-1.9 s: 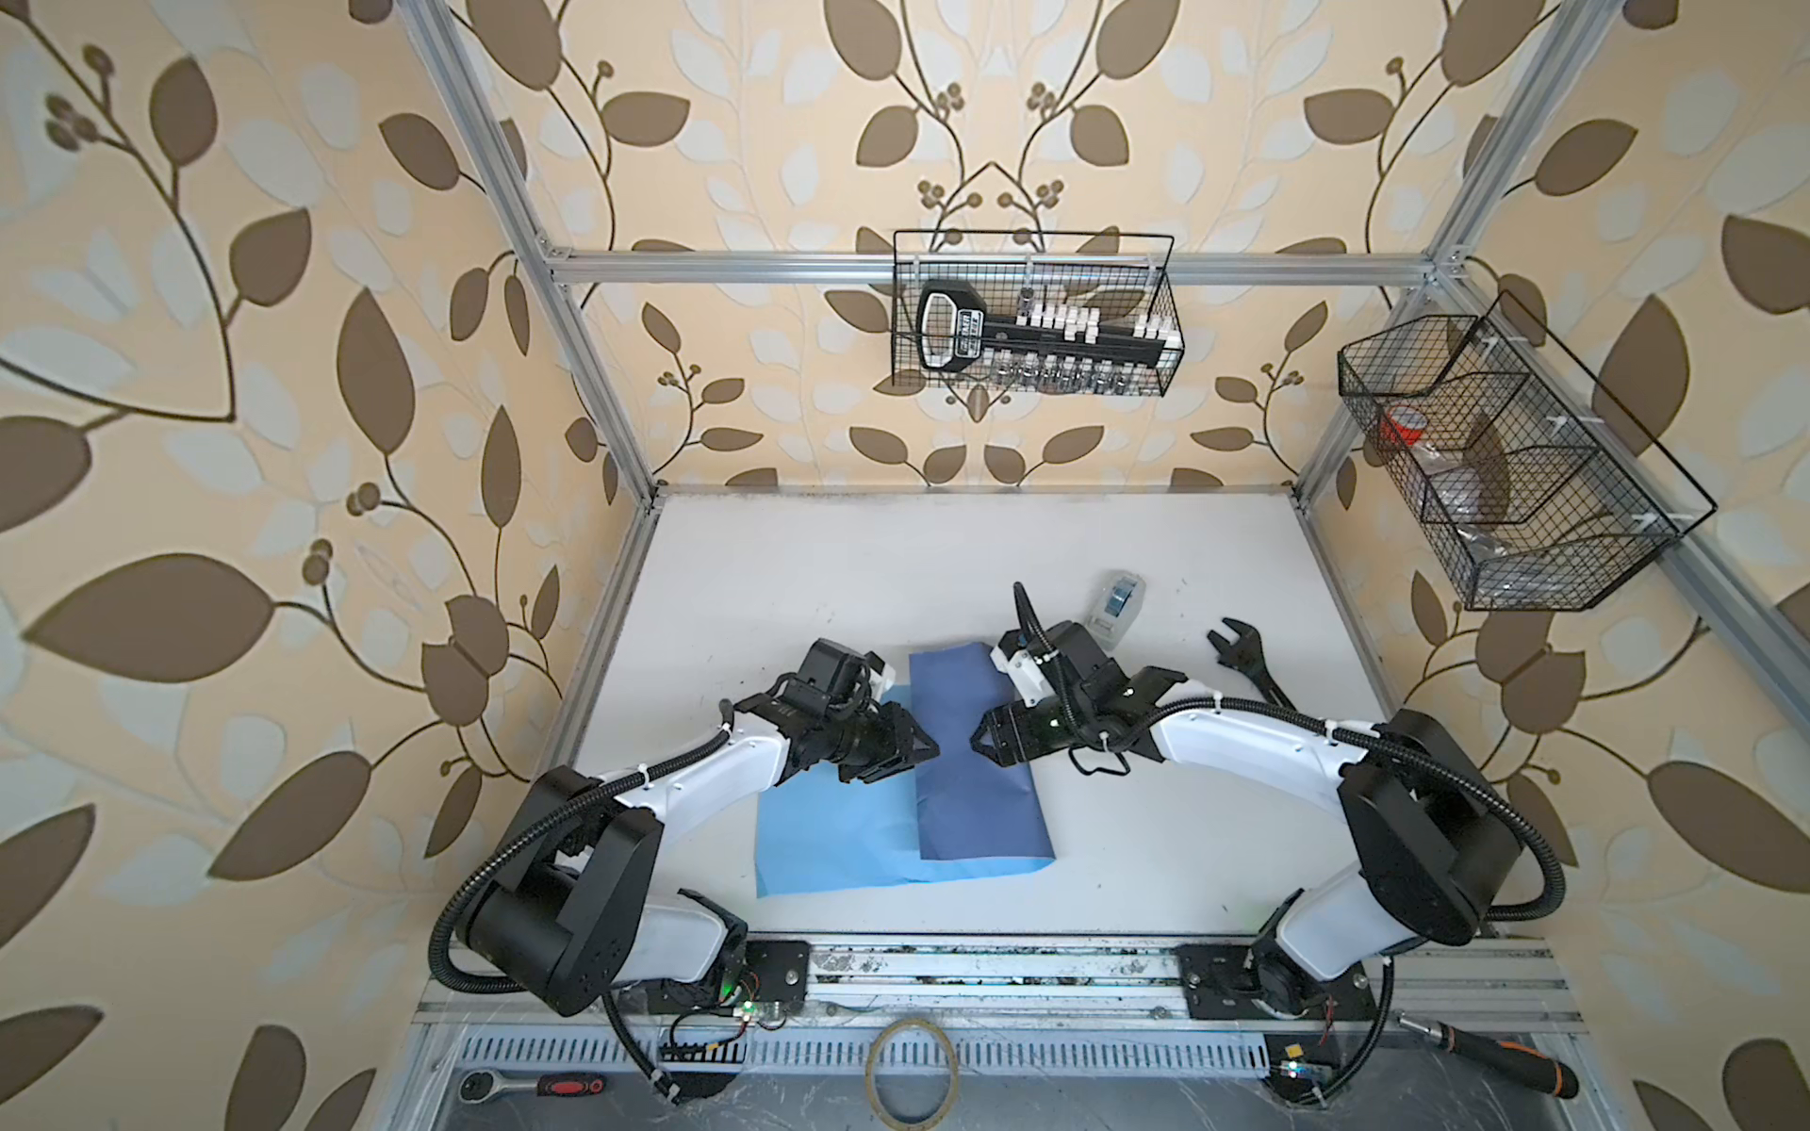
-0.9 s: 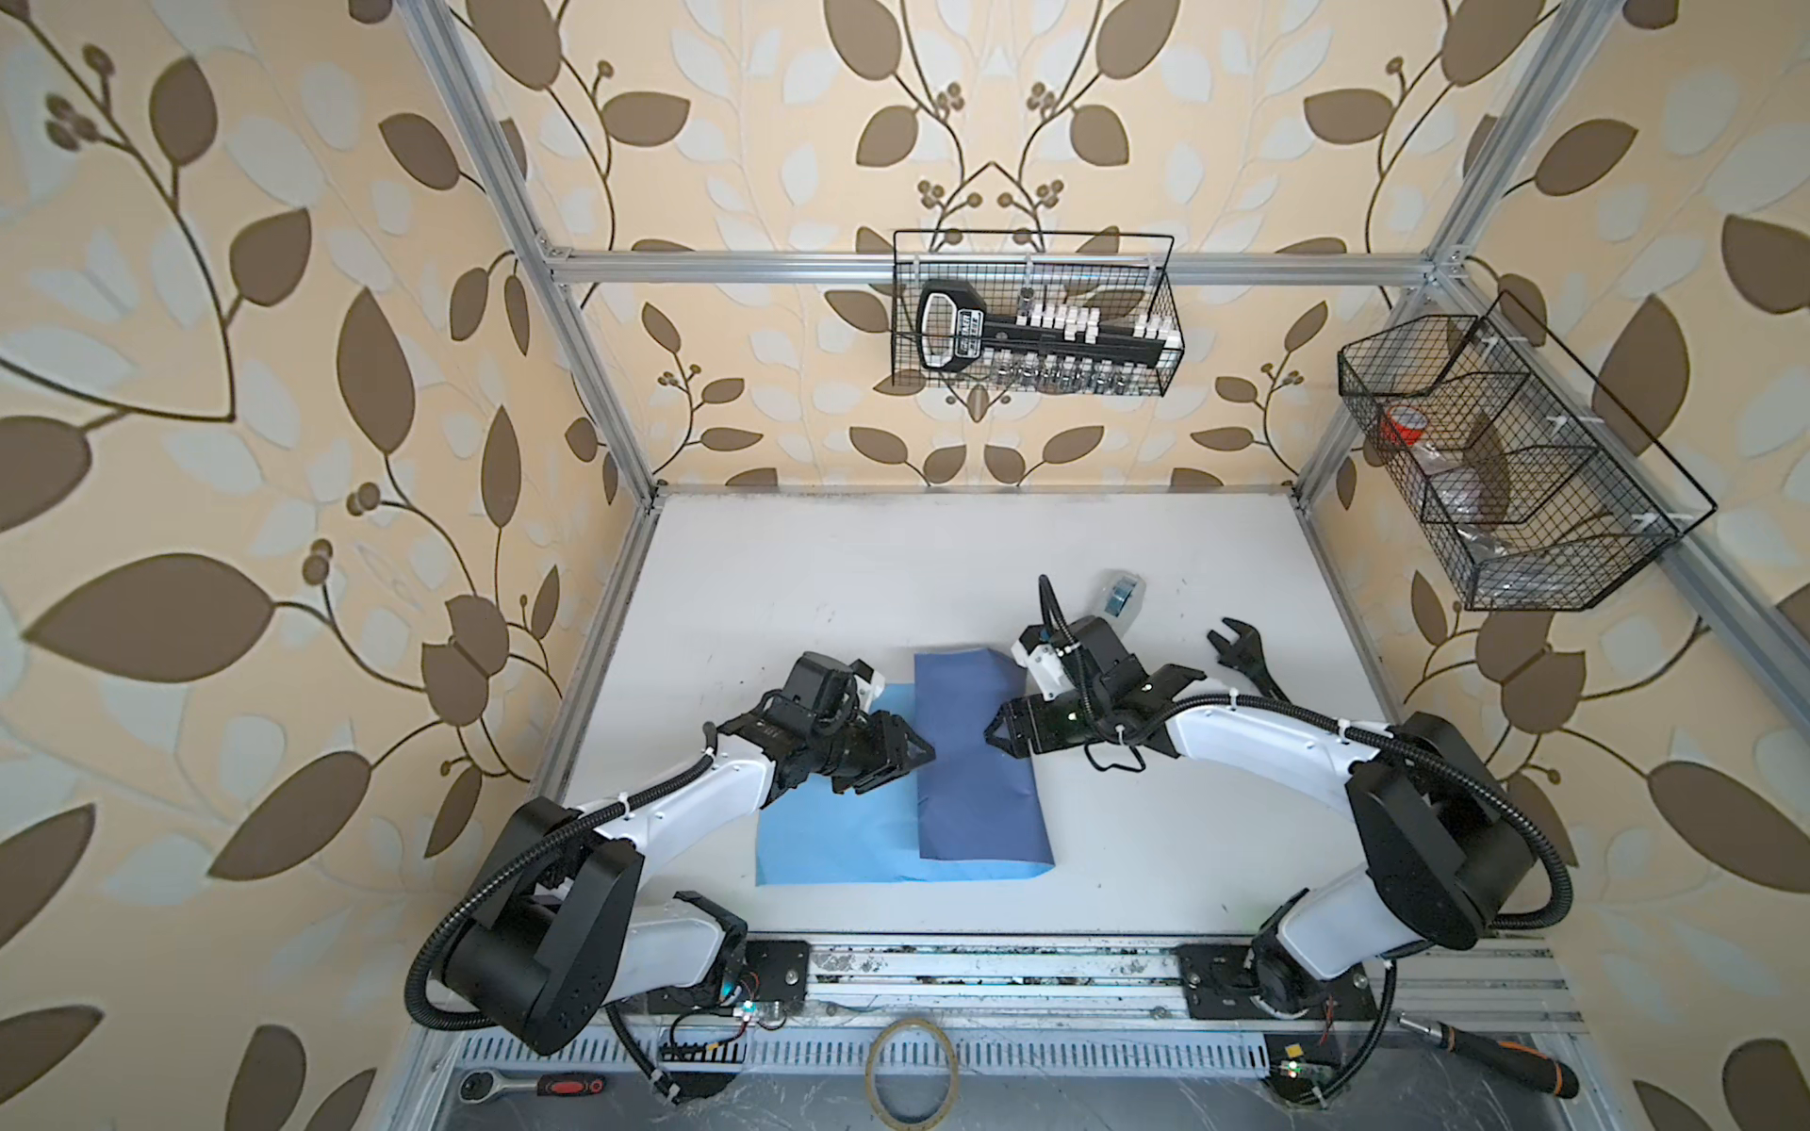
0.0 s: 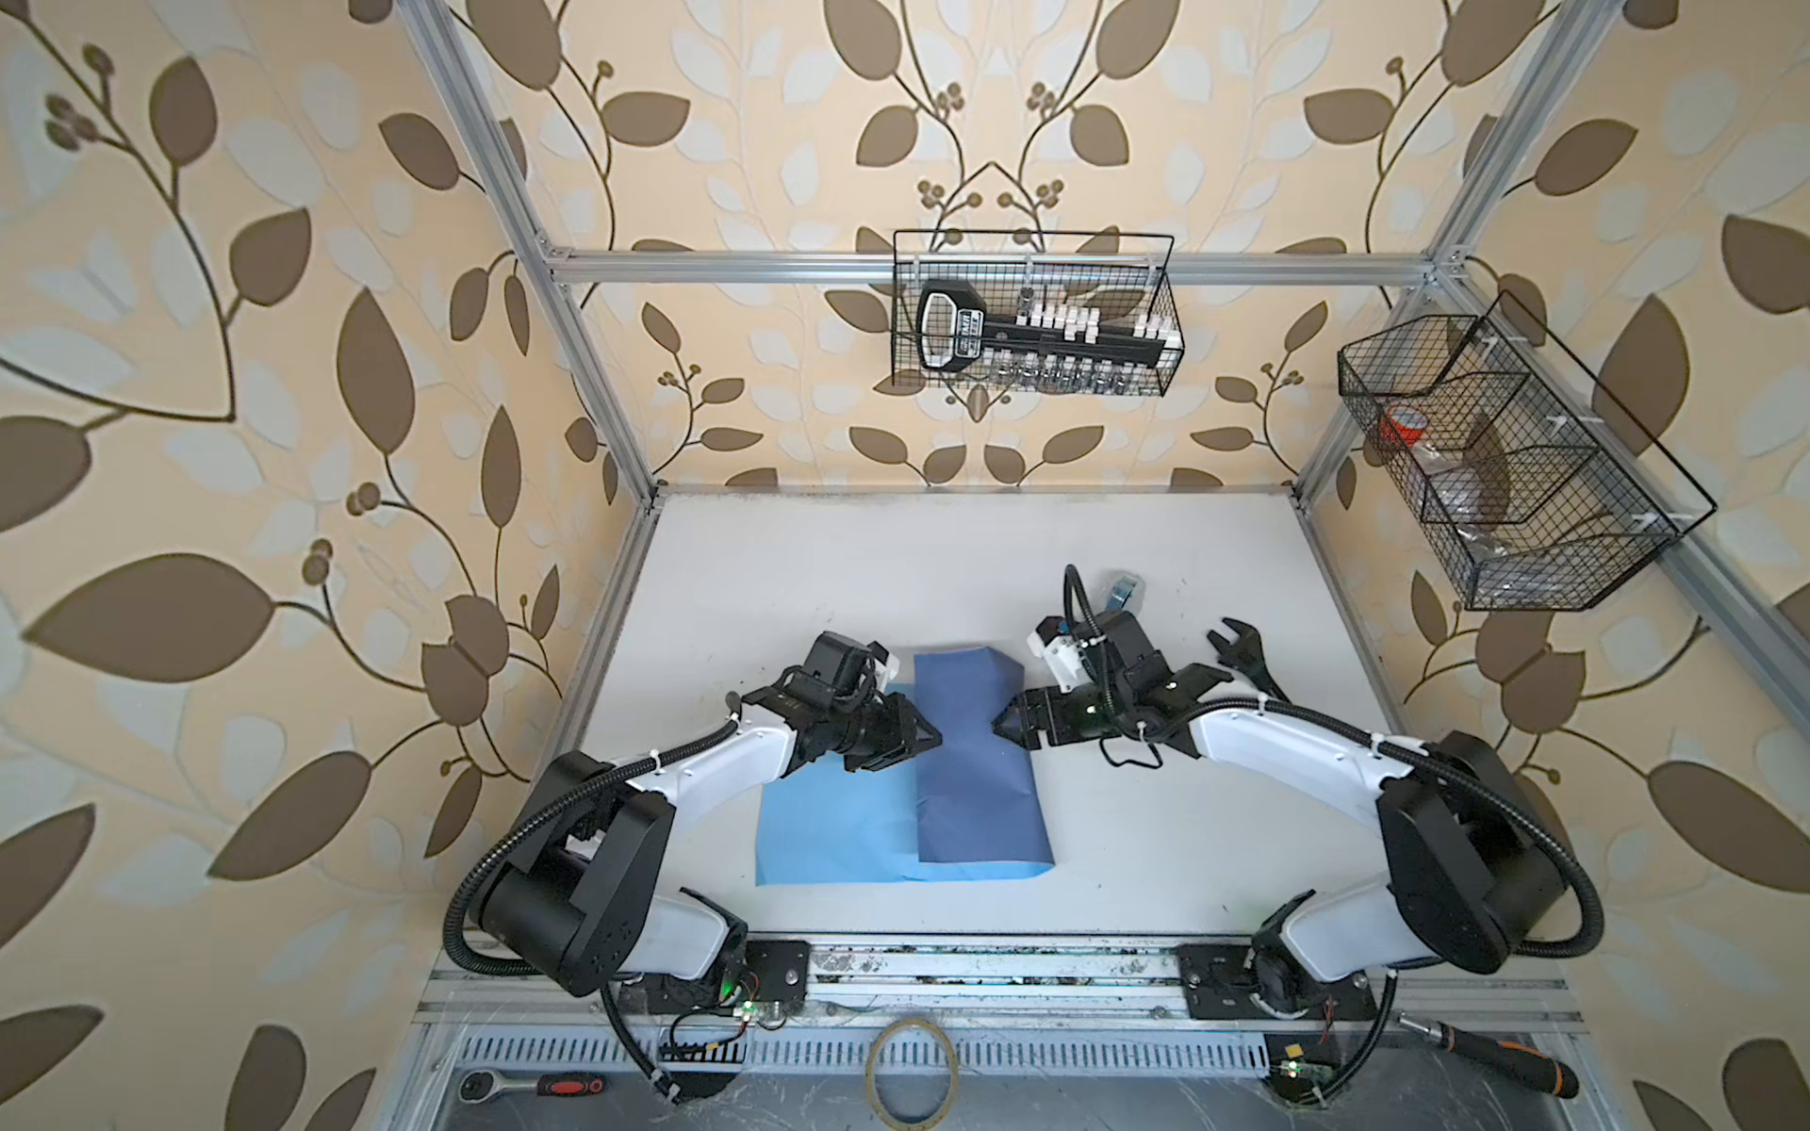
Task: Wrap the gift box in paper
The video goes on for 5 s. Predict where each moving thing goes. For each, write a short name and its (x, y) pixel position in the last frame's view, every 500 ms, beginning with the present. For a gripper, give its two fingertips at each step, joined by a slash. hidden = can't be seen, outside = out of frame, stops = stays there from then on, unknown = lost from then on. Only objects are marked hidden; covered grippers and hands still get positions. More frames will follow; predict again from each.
robot's left gripper: (922, 748)/(939, 741) (922, 748)/(939, 741) (910, 760)/(947, 741) (919, 766)/(949, 752) (929, 759)/(943, 752) (931, 759)/(943, 752) (942, 756)/(953, 750) (943, 755)/(953, 749) (947, 746)/(962, 738) (851, 725)/(893, 700) (767, 812)/(820, 775)

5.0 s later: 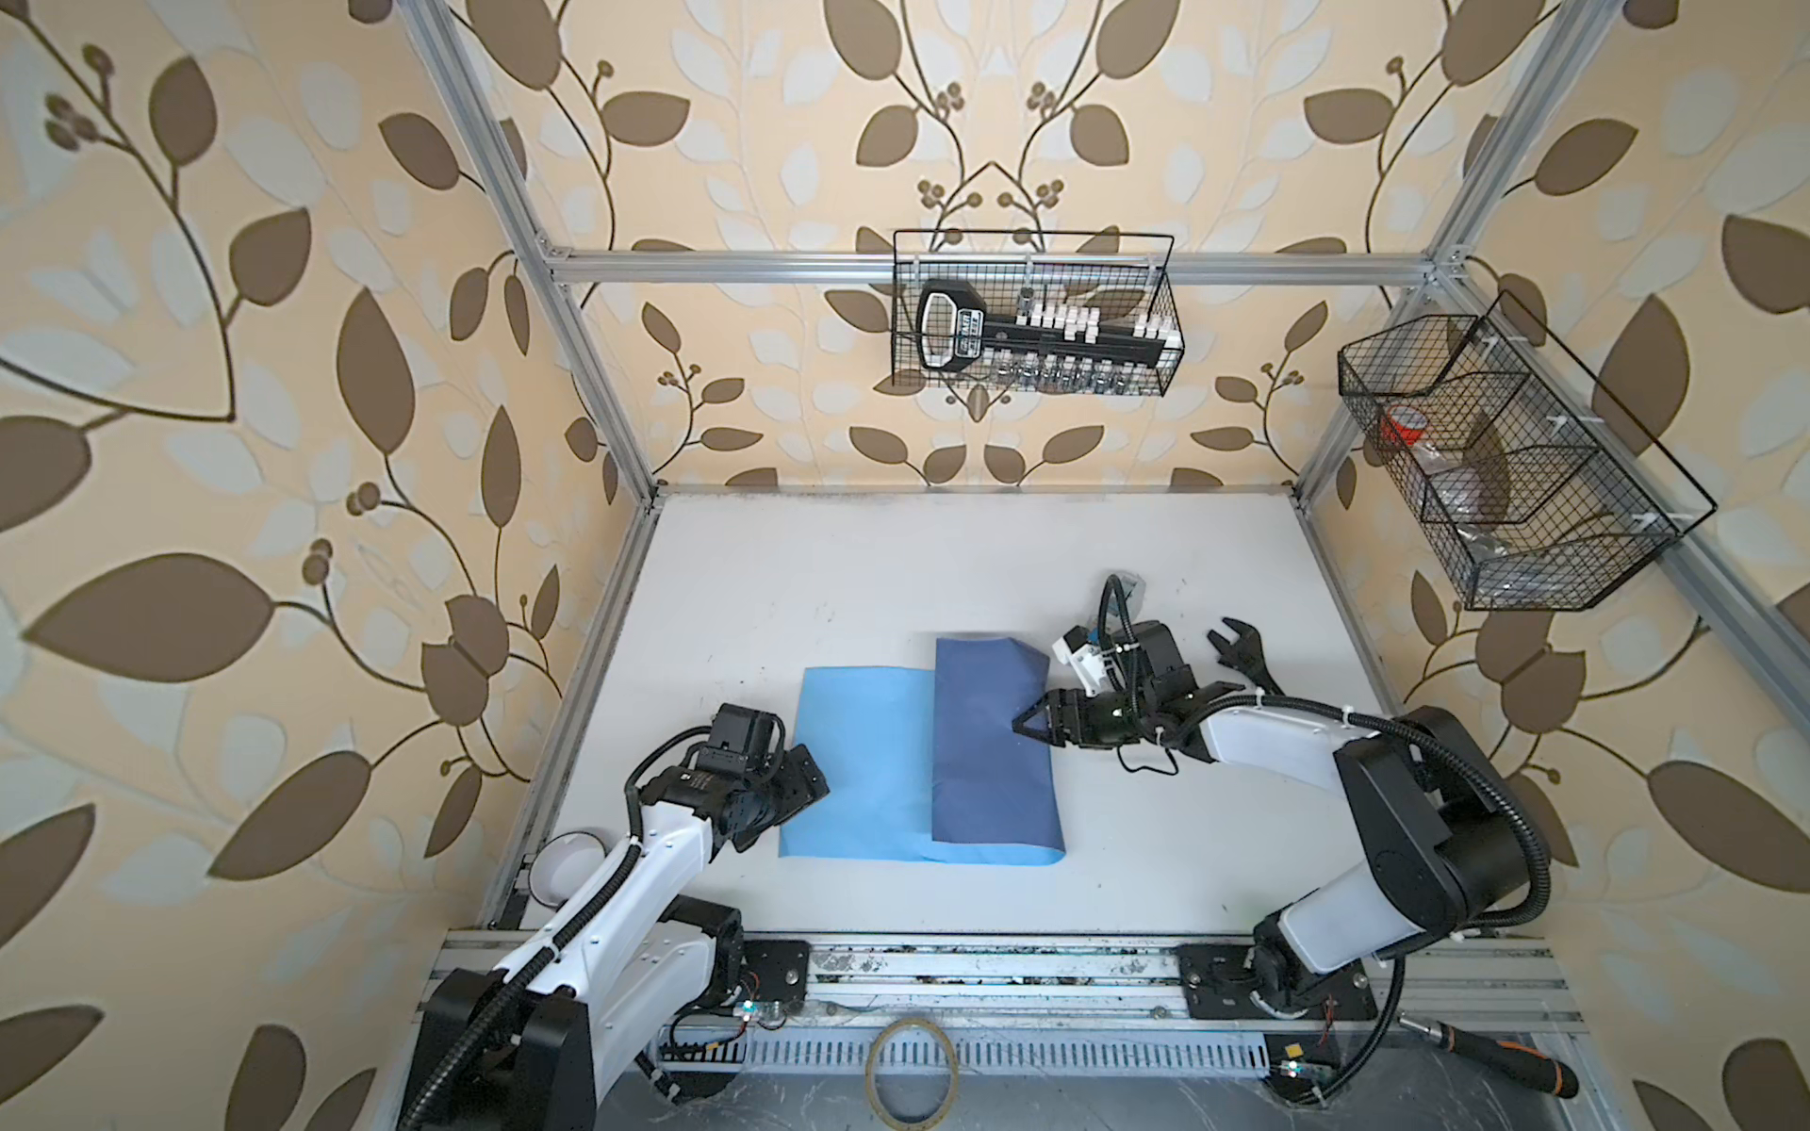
blue wrapping paper: (925, 755) (928, 752) (931, 752) (928, 752) (928, 750) (928, 749) (928, 747) (930, 746) (946, 748) (966, 751) (976, 752)
robot's left gripper: (767, 816)/(820, 779) (816, 804)/(851, 778) (814, 756)/(853, 730) (809, 747)/(844, 720) (819, 731)/(834, 716) (816, 722)/(825, 713) (815, 724)/(821, 719) (821, 718)/(823, 716) (862, 701)/(864, 700) (916, 698)/(919, 698) (954, 703)/(957, 703)

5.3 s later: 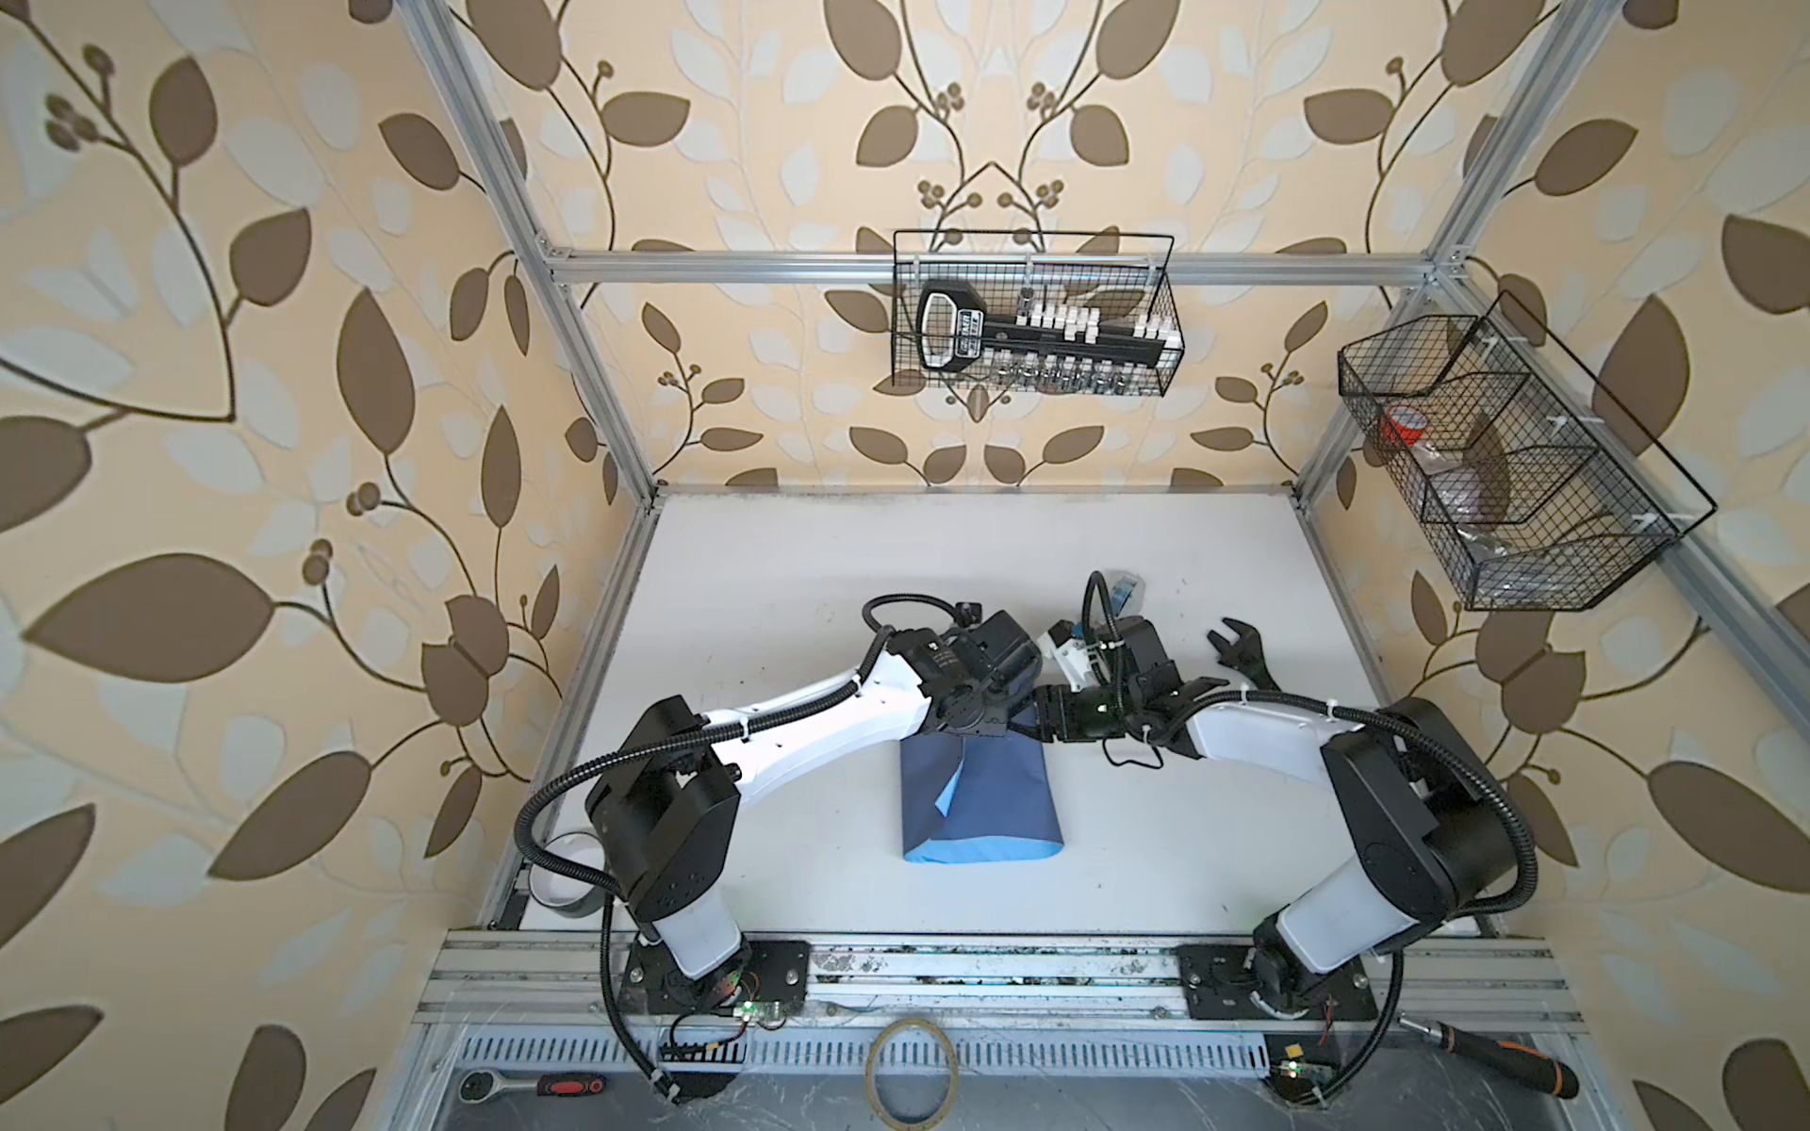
robot's left gripper: (967, 709)/(970, 710) (992, 705)/(995, 706) (1006, 704)/(1009, 703) (1006, 704)/(1008, 703) (1006, 704)/(1008, 703) (1010, 702)/(1012, 701) (1008, 701)/(1010, 699) (1005, 705)/(1016, 695) (1005, 706)/(1019, 694) stops
robot's right gripper: (1005, 725)/(1033, 726) (1005, 725)/(1032, 726) (1006, 725)/(1032, 726) (1006, 725)/(1032, 726) (1007, 724)/(1033, 726) (1007, 724)/(1032, 726) (1008, 724)/(1034, 726) (1017, 720)/(1046, 723) (1073, 690)/(1115, 698) (1023, 722)/(1066, 727) (1021, 723)/(1057, 727)

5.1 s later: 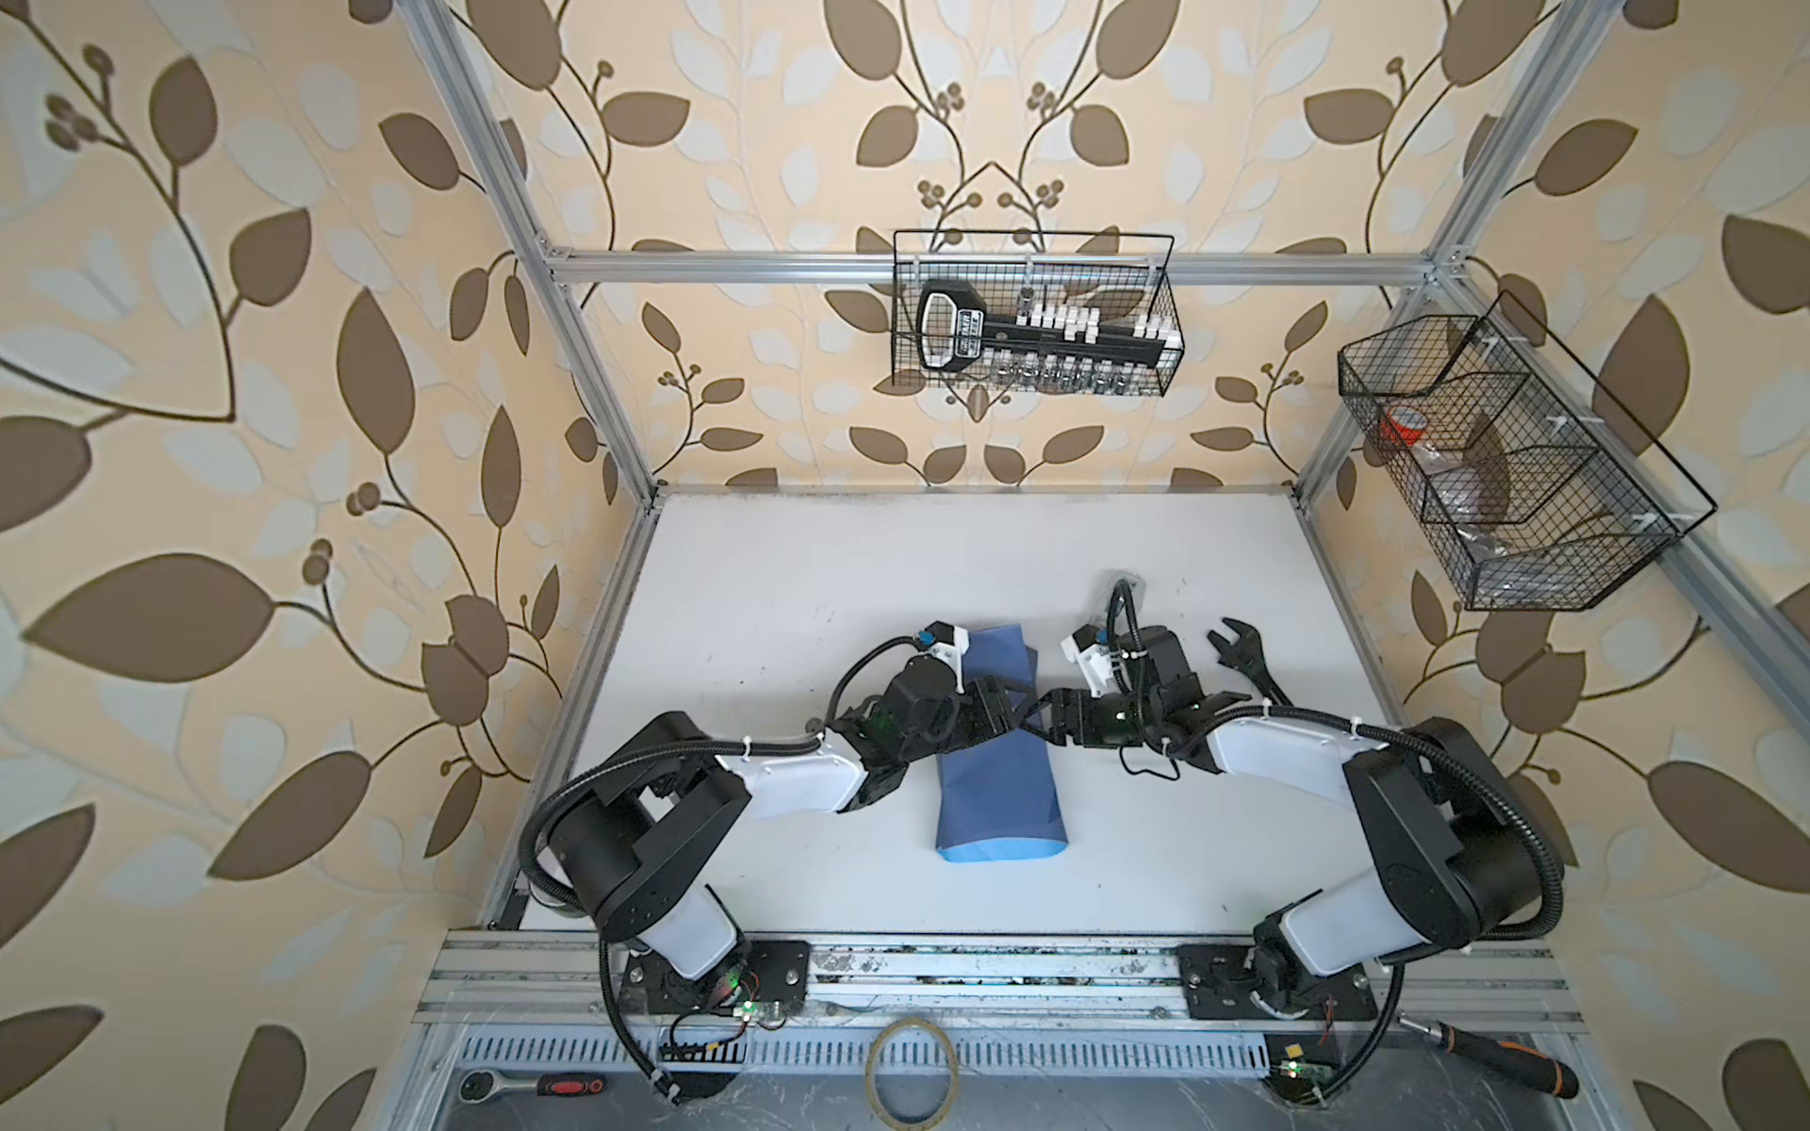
robot's left gripper: (1000, 703)/(1030, 690) (903, 701)/(953, 685) (925, 699)/(976, 687) (941, 682)/(991, 670) (916, 717)/(969, 703) (931, 737)/(981, 723) stops
robot's right gripper: (1021, 724)/(1056, 727) (1020, 724)/(1053, 727) (1021, 724)/(1053, 727) (1021, 724)/(1053, 727) (1020, 724)/(1052, 727) (1020, 724)/(1052, 727) (1043, 719)/(1083, 725) (1080, 680)/(1123, 691) (1097, 663)/(1139, 678) (1124, 625)/(1160, 646) (1116, 618)/(1142, 636)

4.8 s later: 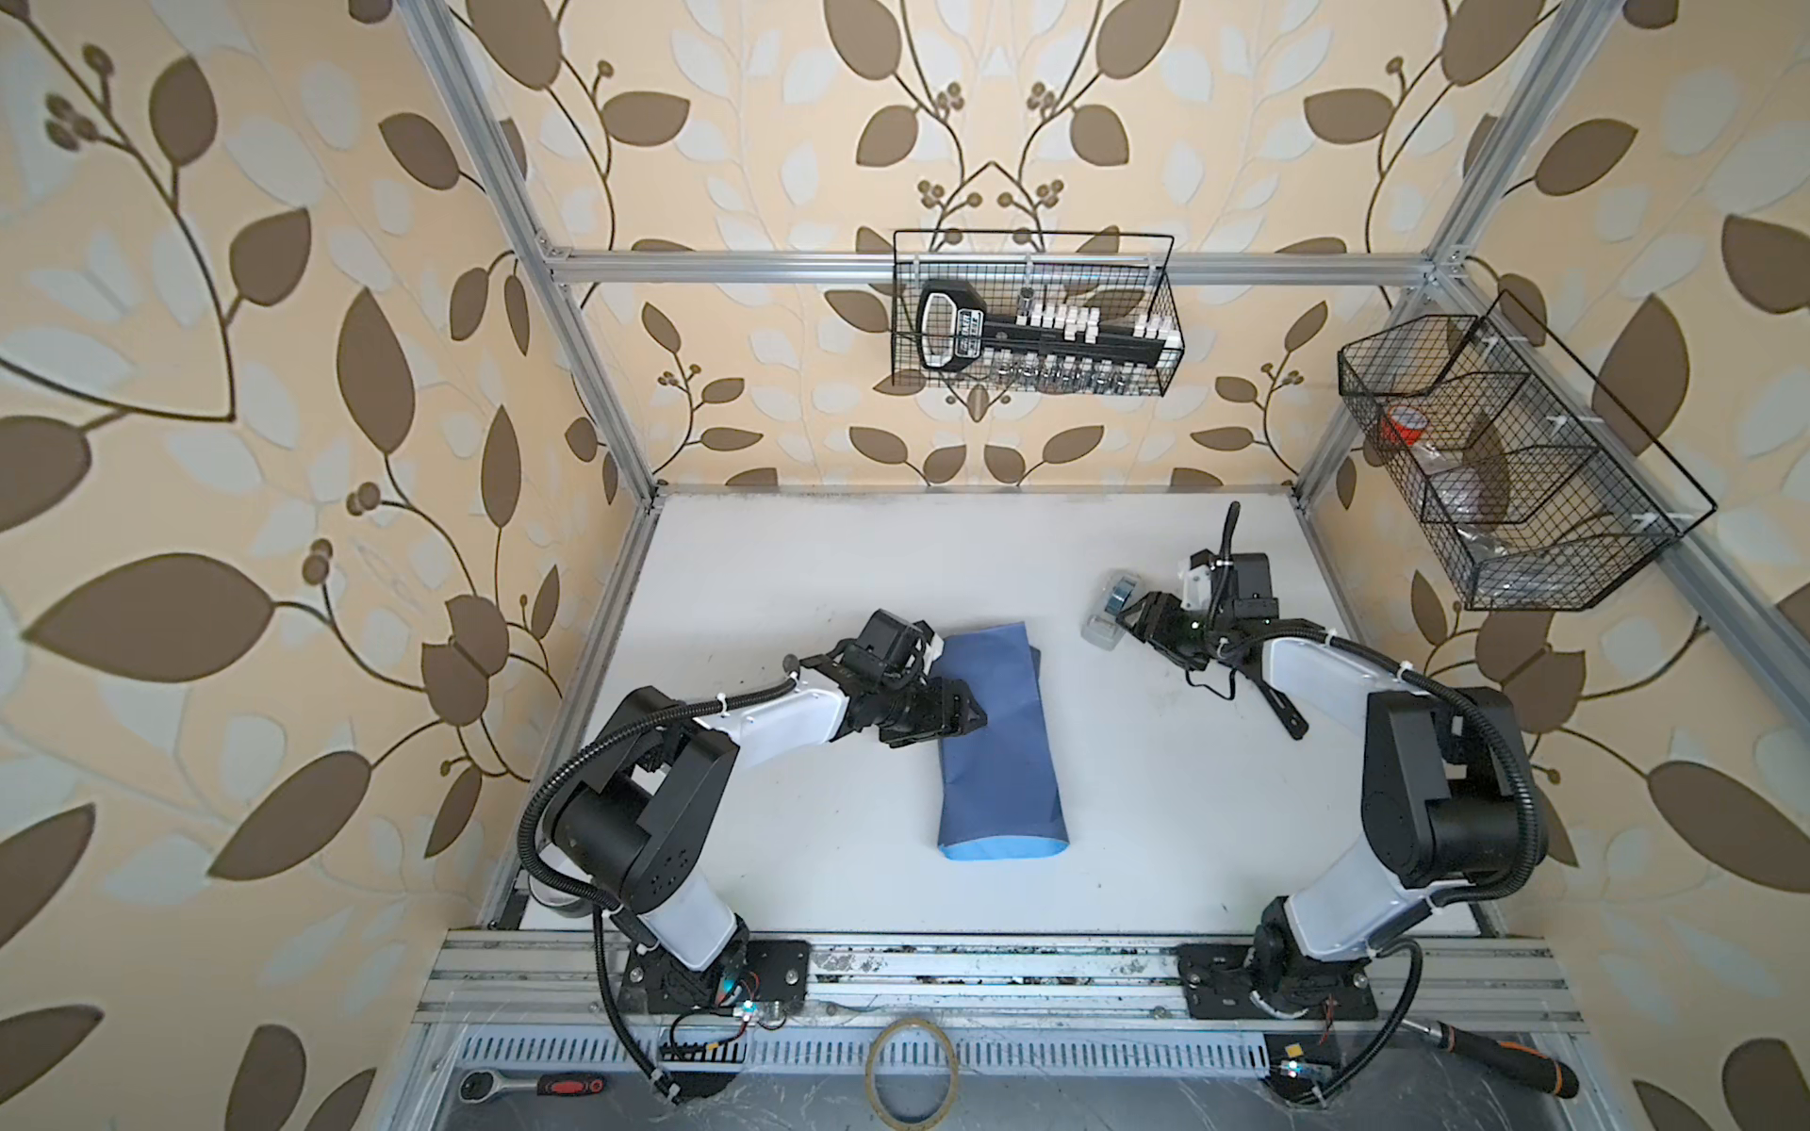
robot's right gripper: (1119, 617)/(1148, 636) (1113, 613)/(1134, 629) (1105, 608)/(1121, 621) (1100, 607)/(1112, 619) (1102, 607)/(1108, 614) (1105, 611)/(1106, 612) (1106, 609)/(1106, 610) (1106, 605)/(1107, 607) (1092, 622)/(1092, 624) (1089, 646)/(1089, 647) (1100, 650)/(1100, 651)

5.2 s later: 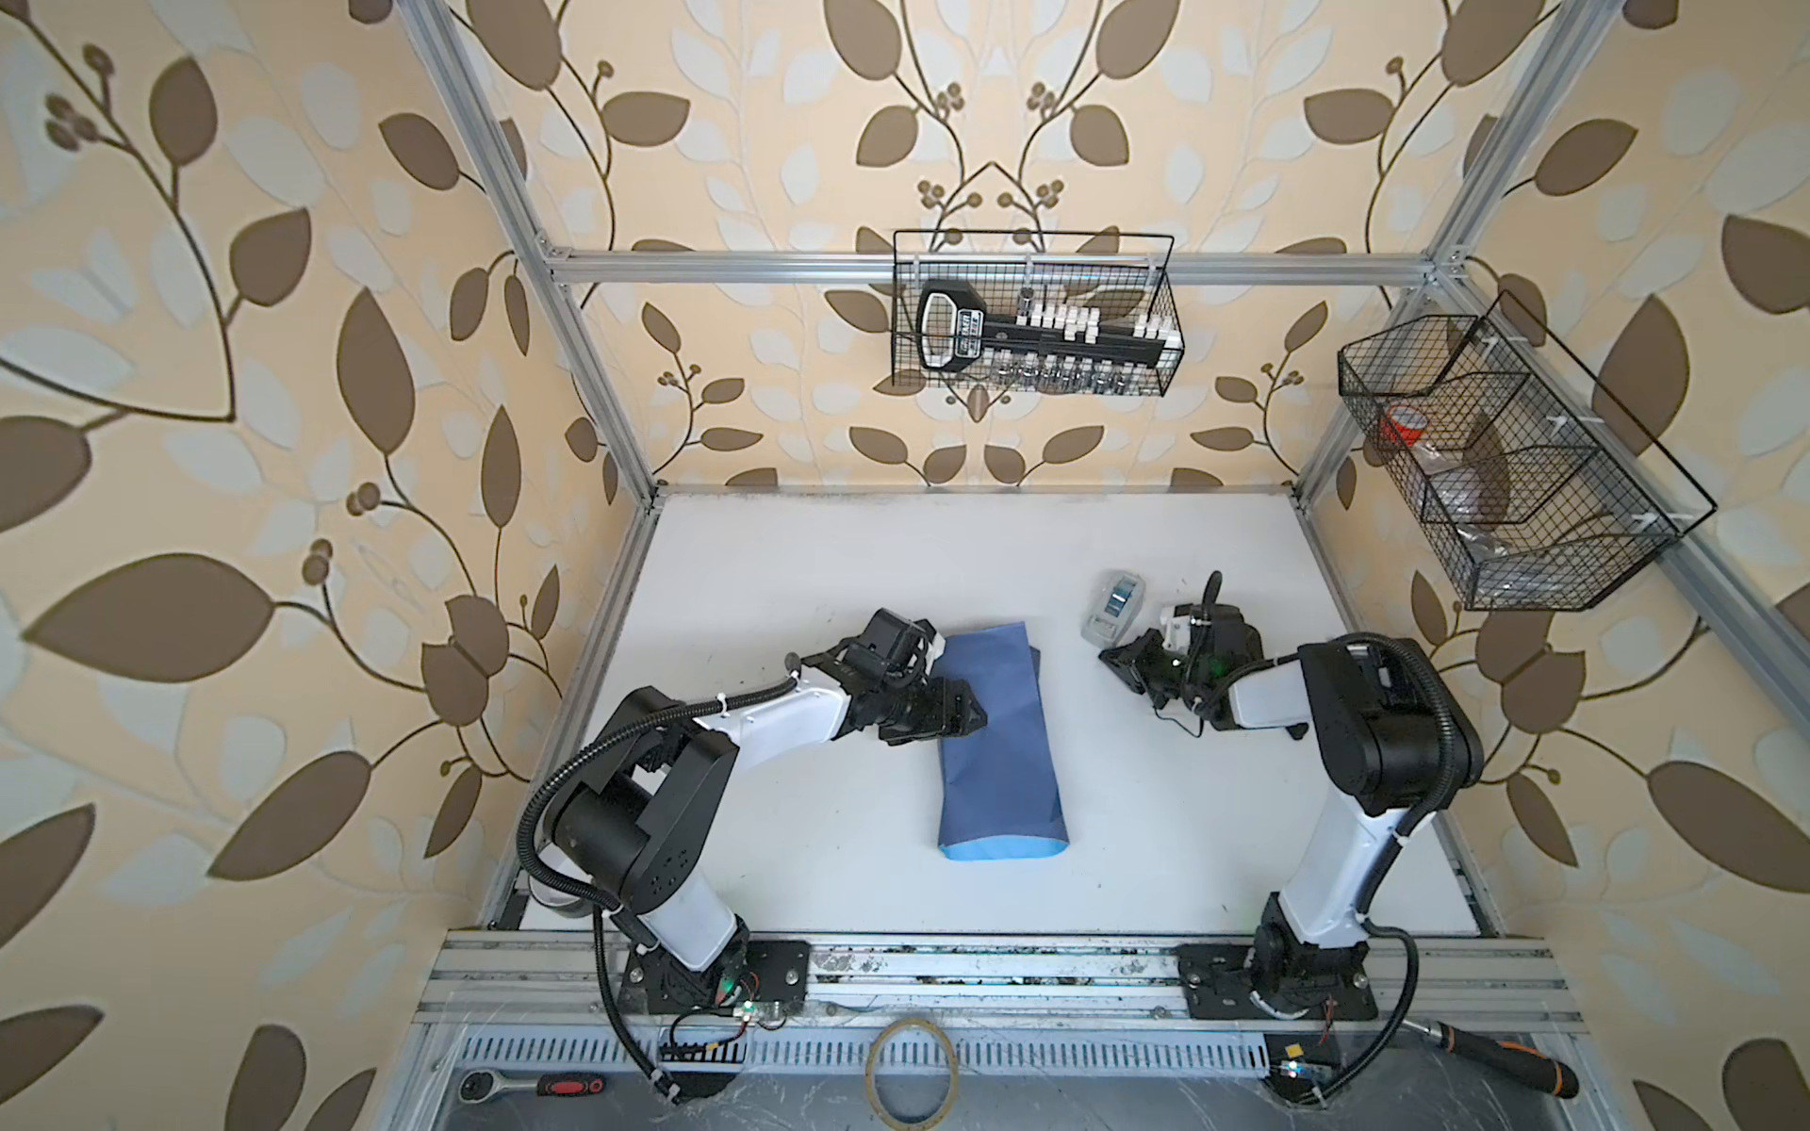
robot's right gripper: (1103, 656)/(1104, 657) (1118, 669)/(1118, 670) (1072, 682)/(1073, 683) (1046, 695)/(1047, 696) (1038, 699)/(1038, 700) (1040, 700)/(1041, 701) (1040, 703)/(1041, 703) (1039, 702)/(1041, 704) (1041, 702)/(1051, 709) (1041, 698)/(1067, 714) (1063, 685)/(1100, 694)

